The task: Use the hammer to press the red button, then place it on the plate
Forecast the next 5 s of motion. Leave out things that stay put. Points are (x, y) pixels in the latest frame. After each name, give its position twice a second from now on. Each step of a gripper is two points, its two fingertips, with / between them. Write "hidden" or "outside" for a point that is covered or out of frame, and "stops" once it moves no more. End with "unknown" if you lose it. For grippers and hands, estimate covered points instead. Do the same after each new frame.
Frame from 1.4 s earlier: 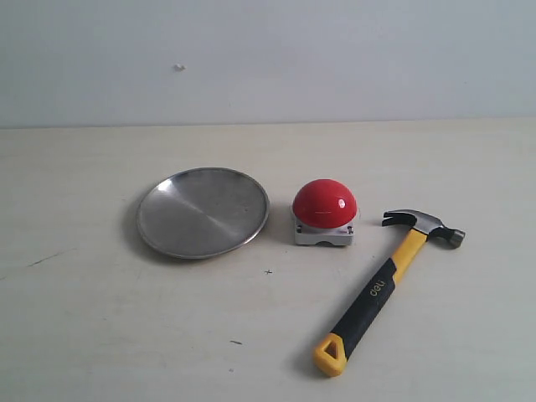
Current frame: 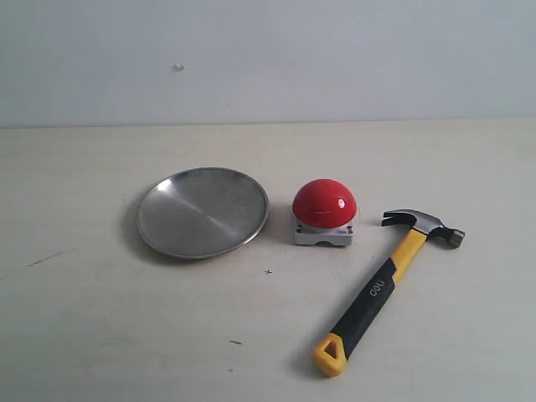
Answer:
robot's right gripper: outside (459, 215)/(459, 215) (390, 258)/(391, 258) (374, 257)/(374, 257) (369, 246)/(369, 247) (343, 132)/(343, 132) (350, 111)/(350, 112) (303, 136)/(303, 136) (399, 153)/(400, 153) (376, 191)/(377, 192) (377, 213)/(404, 237)

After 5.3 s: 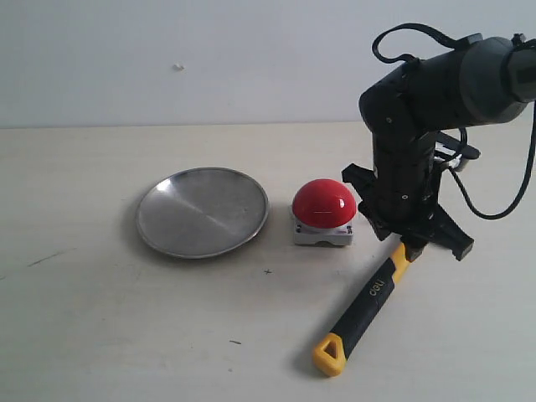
robot's right gripper: (382, 233)/(411, 255) (370, 224)/(407, 253) (378, 229)/(417, 257) (390, 240)/(432, 266) (383, 241)/(422, 266) (391, 236)/(430, 262) (387, 235)/(426, 260) (395, 242)/(415, 255) (396, 246)/(418, 257) (402, 245)/(424, 254) (402, 245)/(424, 254)

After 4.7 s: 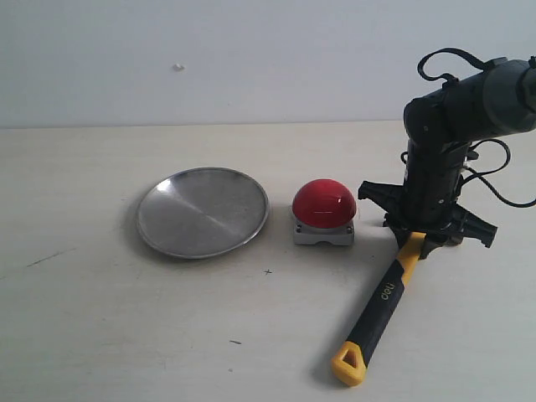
yellow and black claw hammer: (392, 289) (392, 289) (394, 284) (411, 284) (428, 281) (447, 273) (469, 258) (481, 269) (480, 264) (475, 257) (451, 244)
robot's right gripper: (402, 245)/(424, 254) (402, 245)/(424, 254) (401, 238)/(423, 247) (409, 236)/(432, 241) (424, 239)/(448, 242) (424, 211)/(450, 213) (442, 192)/(468, 194) (446, 199)/(471, 200) (451, 194)/(474, 199) (445, 189)/(468, 193) (418, 169)/(438, 175)

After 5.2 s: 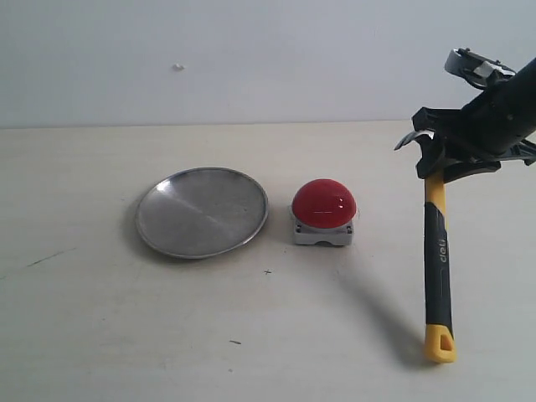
yellow and black claw hammer: (437, 238) (419, 234) (401, 231) (401, 224) (405, 216) (405, 214) (404, 211) (387, 208) (373, 204) stops
robot's left gripper: outside outside outside outside outside (115, 174)/(115, 174) (226, 182)/(227, 182) (314, 231)/(345, 243) (316, 222)/(349, 234) (345, 244)/(382, 255) (368, 259)/(408, 269)
robot's right gripper: (416, 170)/(436, 176) (396, 176)/(414, 183) (385, 169)/(402, 177) (375, 164)/(390, 173) (391, 148)/(407, 157) (394, 146)/(410, 154) (394, 144)/(410, 153) (382, 136)/(397, 146) (365, 133)/(380, 144) stops

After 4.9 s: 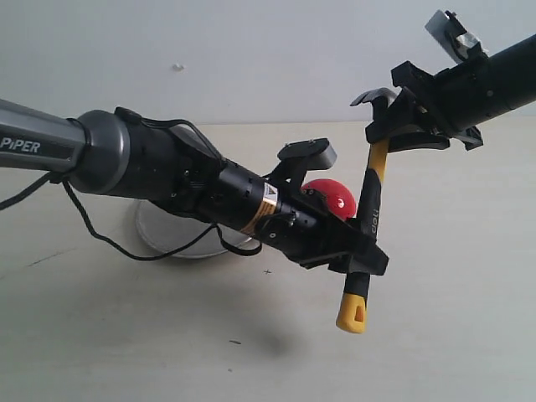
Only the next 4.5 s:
yellow and black claw hammer: (370, 203) (370, 203) (375, 200) (379, 196) (384, 197) (393, 201) (403, 211) (403, 168) (401, 112) (323, 119)
robot's left gripper: (351, 258)/(389, 268) (380, 272)/(420, 282) (384, 271)/(406, 276) (383, 259)/(403, 264) (382, 257)/(401, 262) (381, 255)/(400, 260) (382, 259)/(400, 264) (397, 203)/(418, 208) (386, 162)/(408, 166) (294, 166)/(313, 169)
robot's right gripper: (365, 134)/(380, 144) (365, 134)/(380, 144) (366, 132)/(380, 143) (369, 128)/(389, 142) (381, 145)/(405, 159) (384, 155)/(417, 170) (417, 145)/(454, 156) outside outside outside

